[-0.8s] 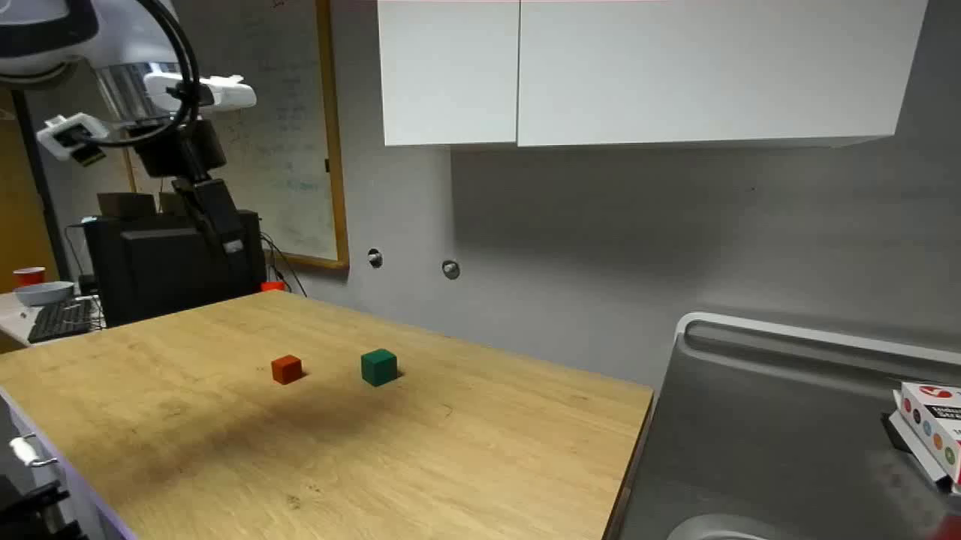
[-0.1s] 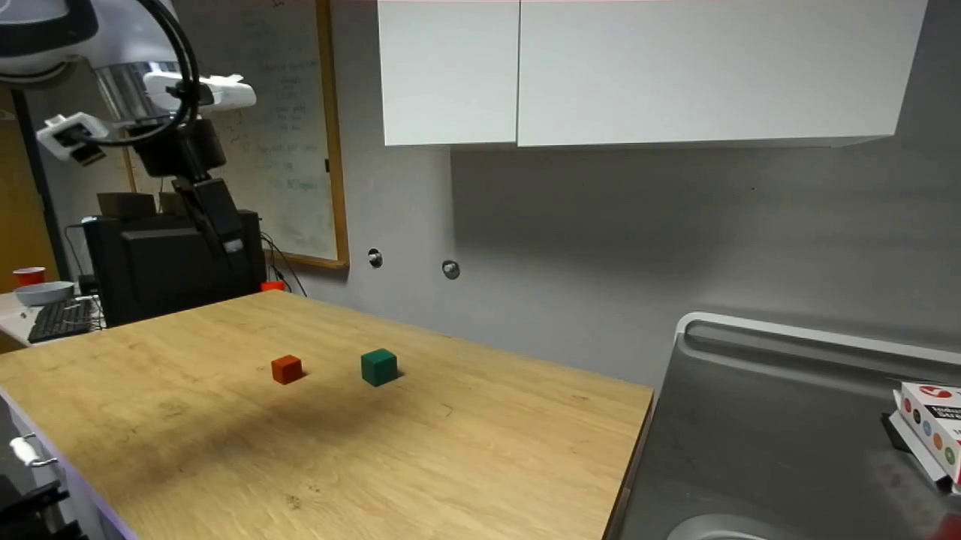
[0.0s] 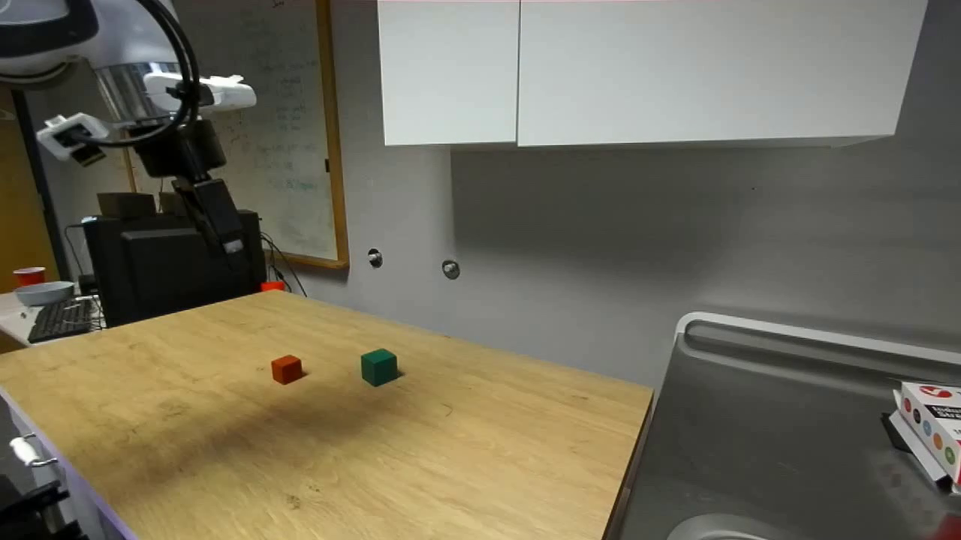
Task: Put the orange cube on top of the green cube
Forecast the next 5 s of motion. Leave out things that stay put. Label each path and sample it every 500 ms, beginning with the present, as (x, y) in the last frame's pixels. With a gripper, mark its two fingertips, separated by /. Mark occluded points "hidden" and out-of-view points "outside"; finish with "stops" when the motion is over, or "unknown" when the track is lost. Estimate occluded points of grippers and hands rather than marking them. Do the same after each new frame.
orange cube: (287, 369) (287, 369) (287, 369) (287, 369) (287, 369) (287, 369) (304, 356) (344, 329) (371, 321) (380, 332) (386, 339)
gripper: (242, 273)/(223, 261) (259, 280)/(238, 269) (274, 312)/(247, 302) (268, 347)/(237, 340) (282, 363)/(249, 356) (299, 377)/(273, 370) (312, 367)/(298, 364) (357, 331)/(343, 328) (394, 323)/(381, 320) (399, 339)/(387, 335) (395, 350)/(383, 345)

